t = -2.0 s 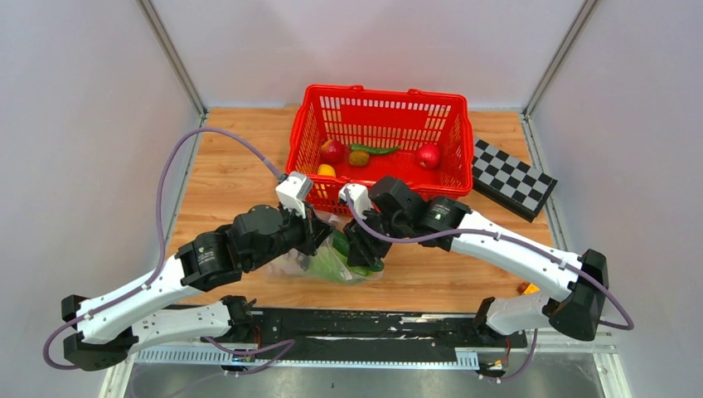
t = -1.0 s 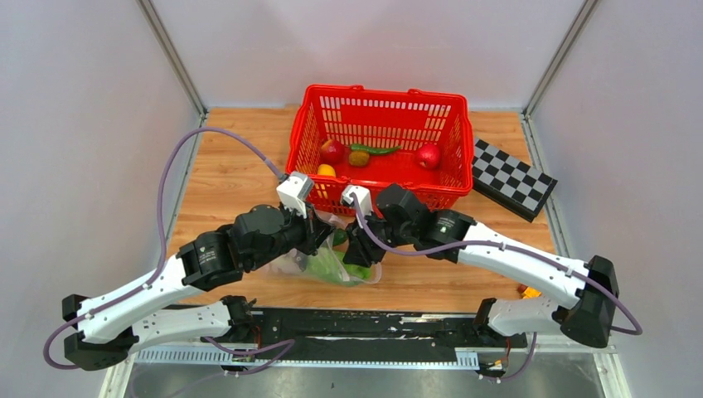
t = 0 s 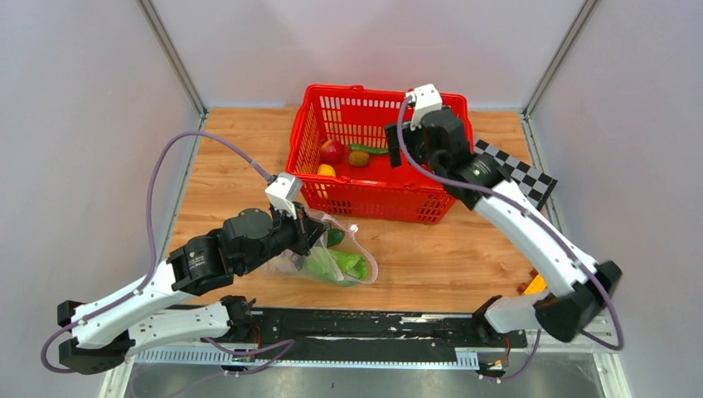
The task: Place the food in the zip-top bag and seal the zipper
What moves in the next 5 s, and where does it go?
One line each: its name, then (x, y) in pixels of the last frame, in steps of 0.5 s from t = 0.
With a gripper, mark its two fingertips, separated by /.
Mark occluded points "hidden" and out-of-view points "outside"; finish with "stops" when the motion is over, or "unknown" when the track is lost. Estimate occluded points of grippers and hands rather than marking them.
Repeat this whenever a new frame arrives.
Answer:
red apple: hidden hidden (427, 156) hidden hidden hidden hidden hidden (397, 169) (369, 235) (351, 248)
robot's right gripper: (392, 146)/(427, 135) (404, 141)/(435, 135) (414, 143)/(444, 140) (415, 155)/(442, 152) (412, 156)/(440, 153) (412, 152)/(434, 149) (407, 152)/(429, 150) (401, 139)/(422, 135) (389, 175)/(403, 161) (359, 262)/(363, 240) (343, 266)/(352, 244)

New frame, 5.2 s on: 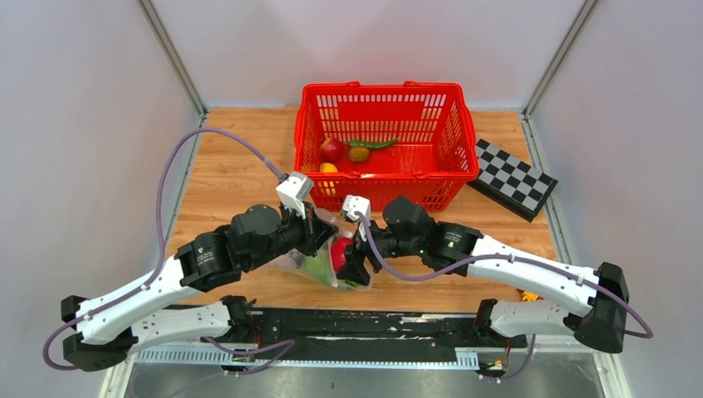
clear zip-top bag: (322, 251) (324, 245) (328, 241) (338, 243) (332, 244) (311, 239) (293, 240) (296, 242) (299, 244) stops
red apple: (345, 253) (348, 242) (351, 231) (341, 232) (321, 230) (295, 227) (277, 229) (281, 231) (285, 232) stops
green lettuce: (328, 268) (335, 262) (342, 256) (348, 258) (341, 259) (322, 253) (306, 254) (308, 256) (311, 259) stops
dark green cucumber: hidden hidden hidden hidden (337, 231) (312, 229) (293, 231) (297, 234) (301, 235) stops
robot's left gripper: (337, 227)/(337, 227) (330, 222)/(330, 222) (345, 230)/(345, 230) (344, 225)/(344, 225) (315, 211)/(315, 211) (293, 209)/(293, 209) (266, 207)/(266, 207) (273, 211)/(273, 211) (274, 211)/(274, 211) (279, 212)/(279, 212) (283, 213)/(283, 213)
robot's right gripper: (338, 273)/(347, 248) (340, 282)/(347, 257) (343, 246)/(361, 227) (333, 251)/(350, 226) (339, 255)/(351, 225) (357, 193)/(379, 176) (359, 142)/(387, 132) (332, 165)/(355, 158) (324, 179)/(344, 173) (325, 184)/(345, 179) (325, 178)/(338, 176)

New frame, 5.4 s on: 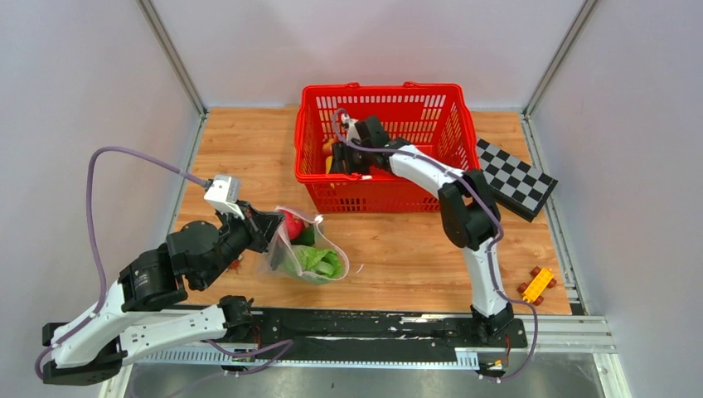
clear zip-top bag: (304, 246) (307, 249) (312, 252) (317, 252) (320, 250) (323, 248) (325, 246) (320, 246) (312, 244) (303, 241) (295, 241)
red apple: (290, 227) (295, 227) (302, 229) (311, 228) hidden hidden hidden hidden (304, 222) (285, 221) (278, 221)
yellow mango: (334, 167) (352, 148) (367, 142) (356, 214) (346, 237) (338, 237) (331, 237) (321, 239) (307, 239) (292, 236) (285, 236)
green lettuce: (313, 263) (316, 265) (322, 268) (328, 267) (331, 266) (333, 265) (335, 264) (331, 263) (324, 259) (315, 253) (307, 253)
dark green cucumber: (304, 237) (308, 240) (316, 242) (322, 241) hidden hidden hidden hidden hidden hidden hidden
robot's left gripper: (284, 214)/(284, 214) (292, 214)/(292, 214) (308, 218)/(308, 218) (319, 219)/(319, 219) (319, 219)/(319, 219) (321, 220)/(321, 220) (329, 222)/(329, 222) (319, 217)/(319, 217) (294, 209)/(294, 209) (272, 209)/(272, 209) (269, 210)/(269, 210)
robot's right gripper: (332, 176)/(346, 174) (347, 159)/(361, 156) (361, 149)/(374, 141) (359, 230)/(363, 213) (346, 270)/(351, 252) (340, 262)/(348, 245) (330, 255)/(341, 238) (330, 256)/(341, 233) (338, 234)/(355, 206) (359, 149)/(390, 138) (361, 137)/(389, 132)

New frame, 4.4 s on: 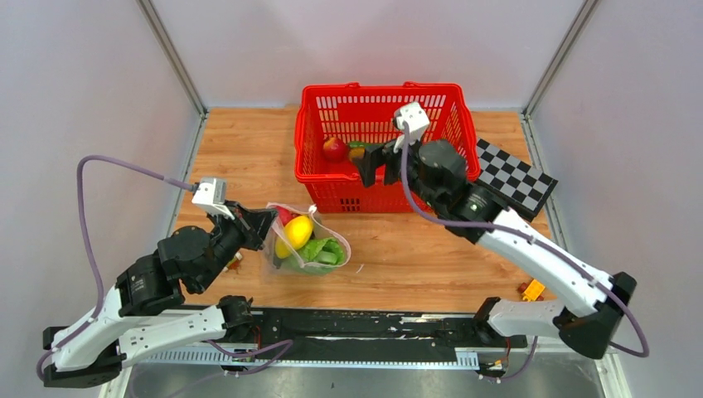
clear zip-top bag: (304, 241) (297, 241) (287, 241) (282, 244) (287, 248) (288, 250) (288, 250) (288, 250) (293, 251) (297, 253) (301, 254)
red apple: (287, 221) (278, 221) (269, 222) (266, 224) (277, 228) (280, 230) (280, 230) (280, 230) hidden hidden hidden
yellow mango: (293, 236) (286, 236) (277, 237) (274, 239) (281, 243) (284, 244) (284, 244) (285, 244) (289, 245) (293, 247) (298, 247)
brown kiwi: (358, 155) (358, 155) (358, 155) (357, 157) (354, 162) hidden hidden hidden hidden hidden (379, 145)
green lettuce: (316, 253) (308, 253) (299, 254) (295, 257) (300, 263) (301, 265) (302, 265) (303, 265) (306, 267) (309, 269) (312, 270)
robot's left gripper: (277, 209)/(277, 209) (269, 210)/(269, 210) (263, 211)/(263, 211) (256, 213)/(256, 213) (280, 217)/(280, 217) (280, 217)/(280, 217) (280, 217)/(280, 217) (283, 217)/(283, 217) (285, 219)/(285, 219) (298, 223)/(298, 223) (301, 223)/(301, 223)
robot's right gripper: (356, 157)/(387, 143) (363, 142)/(392, 135) (359, 134)/(385, 130) (363, 136)/(390, 134) (371, 155)/(390, 153) (366, 172)/(380, 167) (348, 154)/(368, 147) (348, 170)/(363, 164) (354, 172)/(366, 167) (365, 172)/(378, 168) (374, 154)/(387, 151)

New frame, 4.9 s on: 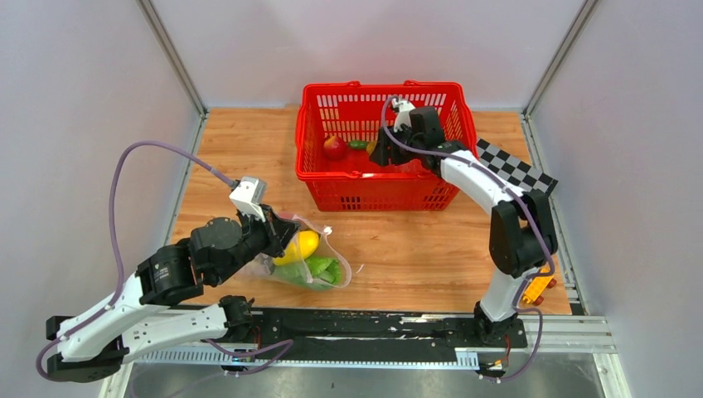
clear zip-top bag: (300, 254) (305, 254) (318, 252) (328, 252) (335, 252) (333, 247) (332, 242) (333, 242) (334, 243) (350, 229) (353, 223)
red apple: hidden hidden hidden hidden (334, 230) (331, 226) (327, 221) (328, 221) (329, 222) (352, 215) (354, 210)
yellow mango: (297, 247) (301, 247) (315, 246) (325, 246) (332, 245) (327, 240) (322, 235) (323, 236) (324, 236) (345, 222) (352, 214)
brown kiwi: (376, 147) (390, 136) (357, 233) (349, 247) (344, 255) (340, 247) (335, 239) (335, 240) (335, 241) (336, 230) (337, 219)
green lettuce: (311, 270) (315, 270) (328, 269) (336, 272) (342, 273) (345, 267) (347, 260) (348, 260) (349, 261) (354, 248) (353, 239)
robot's left gripper: (301, 223)/(301, 223) (307, 223)/(307, 223) (322, 222)/(322, 222) (333, 223)/(333, 223) (337, 218)/(337, 218) (337, 213)/(337, 213) (321, 207)/(321, 207) (321, 209)/(321, 209) (321, 212)/(321, 212) (319, 207)/(342, 228) (314, 217)/(334, 248)
robot's right gripper: (372, 157)/(385, 154) (384, 148)/(397, 141) (357, 246)/(359, 229) (349, 257)/(357, 242) (342, 266)/(351, 246) (339, 252)/(357, 224) (368, 244)/(385, 219) (360, 248)/(369, 239) (365, 239)/(366, 239) (376, 220)/(377, 219) (376, 211)/(377, 211)

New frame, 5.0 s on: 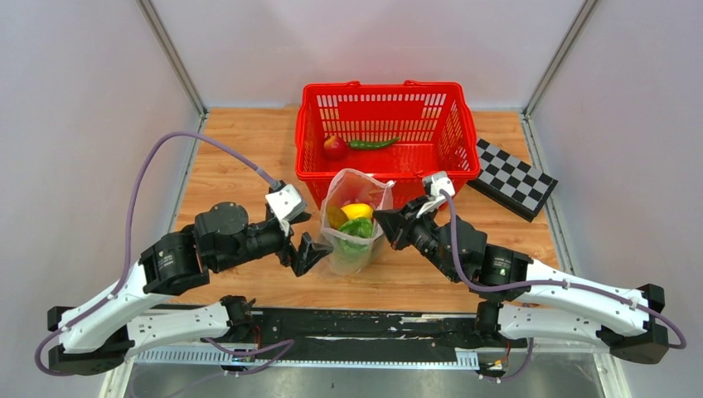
clear zip-top bag: (353, 222) (353, 222) (353, 223) (349, 228) (346, 231) (341, 232) (342, 233) (342, 234) (342, 235) (345, 238) (344, 246)
yellow mango: (353, 213) (353, 213) (354, 213) (350, 216) (352, 222) (348, 223) (349, 227) (349, 227) (349, 227) (355, 228) (358, 235)
brown kiwi: (337, 218) (337, 218) (338, 218) (333, 219) (329, 221) (323, 220) (324, 225) (325, 228) (323, 226) (325, 222) hidden
green lettuce: (353, 239) (353, 239) (352, 239) (347, 242) (342, 243) (335, 242) (338, 248) (340, 249) (337, 247) (335, 244) (331, 246)
dark green cucumber: hidden hidden hidden (368, 246) (369, 244) (363, 244) (365, 247) (366, 247) (365, 247) (366, 250) (362, 263)
robot's left gripper: (313, 218)/(334, 248) (322, 219)/(337, 246) (331, 226)/(331, 226) (322, 226)/(322, 226) (316, 229)/(316, 229) (308, 224)/(308, 224) (316, 234)/(316, 234) (315, 236)/(315, 236) (310, 232)/(310, 232) (299, 226)/(299, 226) (291, 221)/(291, 221)
robot's right gripper: (376, 211)/(377, 211) (376, 211)/(377, 210) (376, 211)/(377, 210) (372, 215)/(381, 208) (401, 210)/(424, 187) (400, 205)/(415, 185) (380, 220)/(382, 192) (378, 211)/(377, 198) (379, 205)/(379, 204) (393, 215)/(394, 214) (394, 223)/(394, 222)

